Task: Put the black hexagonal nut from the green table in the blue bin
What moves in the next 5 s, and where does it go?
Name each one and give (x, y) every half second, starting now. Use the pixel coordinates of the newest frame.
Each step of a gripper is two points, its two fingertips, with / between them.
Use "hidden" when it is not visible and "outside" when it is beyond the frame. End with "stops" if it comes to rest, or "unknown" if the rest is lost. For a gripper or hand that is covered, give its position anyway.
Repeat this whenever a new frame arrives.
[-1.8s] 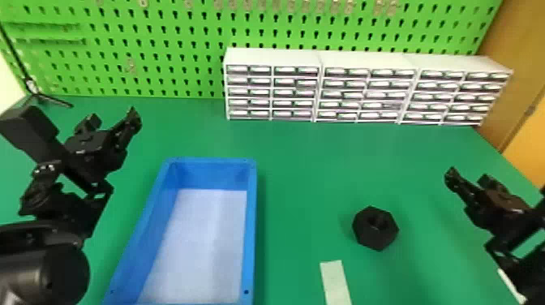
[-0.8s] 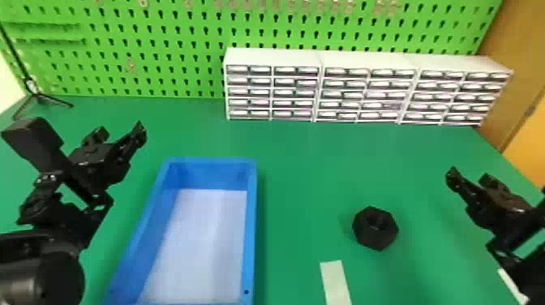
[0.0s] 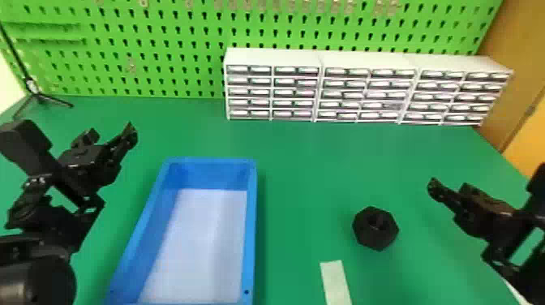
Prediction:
robot's left gripper: (99, 128)/(133, 124) (87, 131)/(122, 125) (72, 134)/(108, 128) (64, 135)/(101, 129) (64, 135)/(101, 128) (65, 135)/(102, 129) (67, 134)/(104, 128) (71, 135)/(107, 129) (80, 134)/(115, 129) (84, 135)/(119, 130) (87, 135)/(121, 130)
robot's right gripper: (431, 180)/(460, 185) (415, 195)/(443, 199) (401, 216)/(430, 216) (407, 230)/(438, 229) (405, 230)/(435, 228) (404, 229)/(434, 227) (410, 226)/(440, 224) (427, 216)/(459, 218) (412, 211)/(442, 213) (396, 214)/(424, 214) (377, 213)/(403, 212)

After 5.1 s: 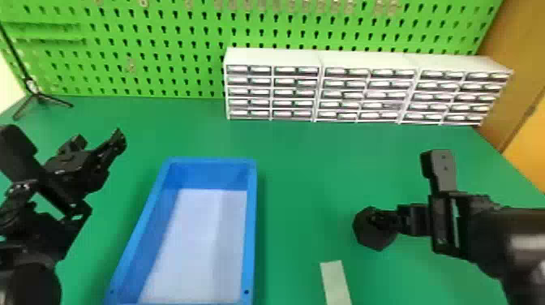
black hexagonal nut: (375, 228) (375, 228) (375, 228) (374, 228) (372, 230) (371, 230) (370, 230) (368, 229) (366, 225) (382, 192) (403, 151)
robot's right gripper: (373, 214)/(399, 213) (362, 213)/(387, 211) (366, 214)/(391, 211) (370, 218)/(395, 215) (369, 220)/(395, 217) (369, 223)/(393, 220) (368, 224)/(392, 221) (372, 222)/(381, 221) (370, 221)/(379, 219) (384, 192)/(392, 191) (416, 151)/(424, 150)

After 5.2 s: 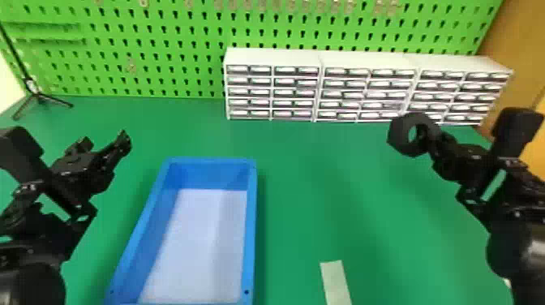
black hexagonal nut: (411, 135) (391, 87) (329, 78) (276, 104) (224, 130) (194, 161) (182, 170) (200, 227) (235, 201) stops
robot's left gripper: (93, 137)/(127, 132) (97, 140)/(130, 135) (99, 141)/(132, 136) (104, 141)/(136, 136) (104, 140)/(137, 135) (105, 138)/(138, 133) (106, 137)/(139, 131) (106, 136)/(139, 131) (106, 136)/(138, 131) (105, 139)/(138, 133) (103, 140)/(135, 135)
robot's right gripper: (423, 130)/(430, 131) (401, 83)/(409, 83) (337, 72)/(344, 71) (273, 97)/(280, 94) (231, 121)/(238, 118) (202, 151)/(208, 147) (189, 160)/(196, 155) (184, 171)/(205, 156) (186, 175)/(211, 156) (198, 172)/(223, 155) (235, 157)/(260, 146)

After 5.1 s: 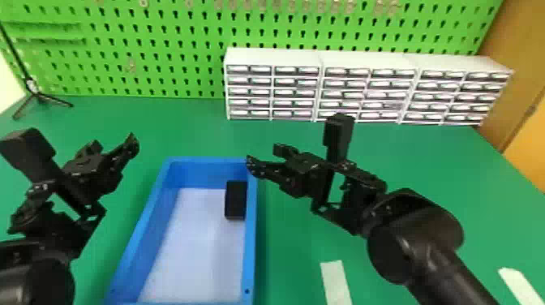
robot's left gripper: (102, 141)/(135, 135) (99, 139)/(132, 133) (93, 137)/(126, 130) (90, 132)/(123, 125) (92, 116)/(125, 109) (101, 110)/(133, 102) (99, 109)/(131, 102) (98, 114)/(131, 106) (89, 119)/(123, 112) (74, 123)/(110, 117) (78, 122)/(115, 116)
robot's right gripper: (244, 157)/(269, 147) (298, 149)/(322, 147) (356, 147)/(381, 149) (400, 152)/(426, 156) (419, 145)/(446, 151) (415, 142)/(442, 148) (416, 137)/(442, 143) (411, 138)/(438, 144) (410, 141)/(437, 147) (408, 145)/(435, 151) (407, 146)/(433, 152)

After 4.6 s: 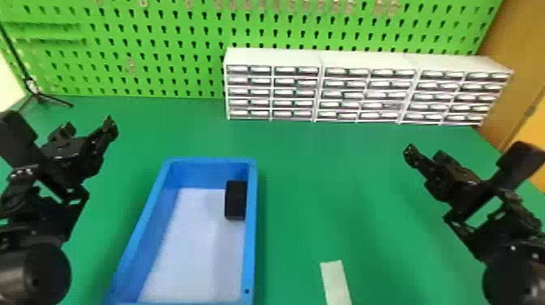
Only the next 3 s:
robot's right gripper: (408, 145)/(434, 151) (406, 146)/(433, 152) (403, 148)/(429, 153) (398, 147)/(424, 152) stops

